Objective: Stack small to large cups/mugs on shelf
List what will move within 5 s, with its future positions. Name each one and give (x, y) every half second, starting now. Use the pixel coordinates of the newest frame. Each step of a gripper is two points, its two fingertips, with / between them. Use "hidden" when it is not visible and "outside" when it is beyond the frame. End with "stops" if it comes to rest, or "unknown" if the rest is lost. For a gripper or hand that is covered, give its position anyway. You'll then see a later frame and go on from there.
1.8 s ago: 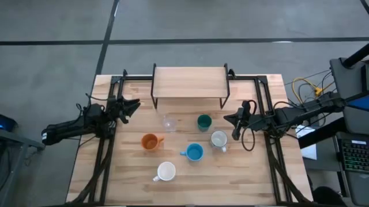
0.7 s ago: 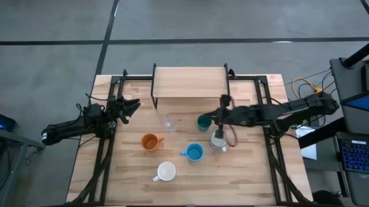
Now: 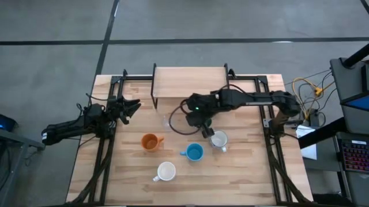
robot's right gripper: (190, 125)/(190, 125) (180, 123)/(180, 123) (174, 122)/(174, 122) (172, 122)/(172, 122) (173, 122)/(172, 121) (174, 128)/(173, 126) stops

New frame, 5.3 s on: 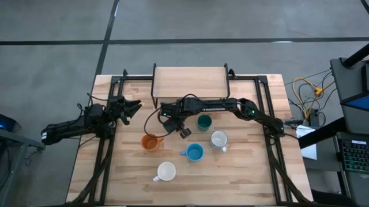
robot's right gripper: (172, 129)/(172, 129) (172, 128)/(172, 128) (175, 127)/(175, 127) (174, 124)/(174, 124) (177, 124)/(177, 124) (176, 116)/(176, 116) (172, 109)/(172, 109) (177, 96)/(177, 96) (187, 86)/(187, 86) (198, 81)/(198, 81) (207, 77)/(207, 77)

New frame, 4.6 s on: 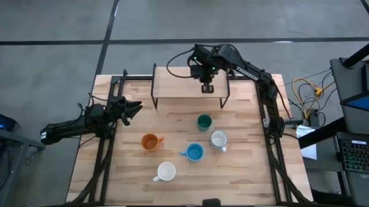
robot's right gripper: (201, 81)/(201, 81) (208, 77)/(208, 77) (209, 75)/(209, 75) (207, 78)/(207, 78) (206, 80)/(206, 80) (207, 82)/(207, 82) (207, 84)/(207, 83) (208, 83)/(208, 81) (208, 76)/(209, 74) (213, 60)/(213, 58) (217, 60)/(217, 60)

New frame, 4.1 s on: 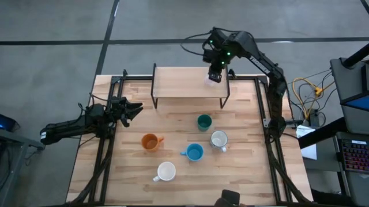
robot's left gripper: (143, 104)/(143, 107) (143, 104)/(143, 107) (143, 104)/(143, 107) (143, 104)/(143, 107) (143, 105)/(143, 108) (144, 109)/(144, 114) (143, 111)/(142, 116) (143, 112)/(142, 117) stops
robot's right gripper: (208, 74)/(209, 72) (214, 56)/(214, 54) (215, 65)/(215, 65) (213, 110)/(213, 110) (213, 138)/(213, 138) (204, 140)/(204, 140) (207, 135)/(207, 135) (198, 143)/(198, 143) (194, 154)/(194, 154) (190, 167)/(190, 167) (187, 168)/(187, 168)

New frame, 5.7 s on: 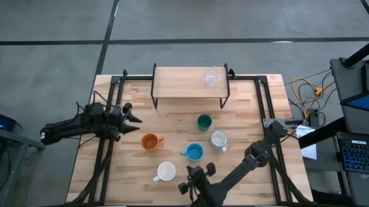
robot's left gripper: (143, 122)/(141, 128) (143, 124)/(141, 129) (144, 118)/(143, 123) (144, 118)/(143, 123) (144, 118)/(143, 123) (146, 122)/(145, 126) (146, 126)/(145, 130) (145, 131)/(145, 133) (144, 134)/(146, 133) (146, 135)/(148, 133) (152, 133)/(152, 133)
robot's right gripper: (187, 166)/(187, 166) (191, 151)/(191, 151) (194, 154)/(194, 154) (186, 168)/(186, 168) (184, 164)/(184, 164) (181, 161)/(181, 161) (199, 139)/(199, 139) (203, 133)/(203, 133) (208, 129)/(208, 129) (217, 124)/(217, 124) (221, 122)/(221, 122)

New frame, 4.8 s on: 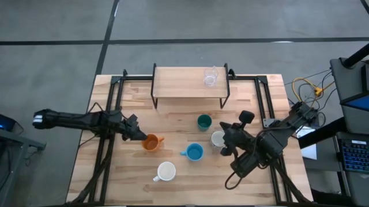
orange mug: (152, 143) (152, 143) (150, 147) (149, 151) (149, 155) stops
robot's left gripper: (147, 139)/(149, 137) (153, 130)/(154, 131) (152, 138)/(154, 138) (149, 147)/(150, 148) (137, 131)/(139, 134) (140, 141)/(141, 145) (144, 143)/(145, 147) (147, 146)/(148, 151) (145, 148)/(146, 153) (145, 150)/(145, 154) (147, 152)/(148, 156)

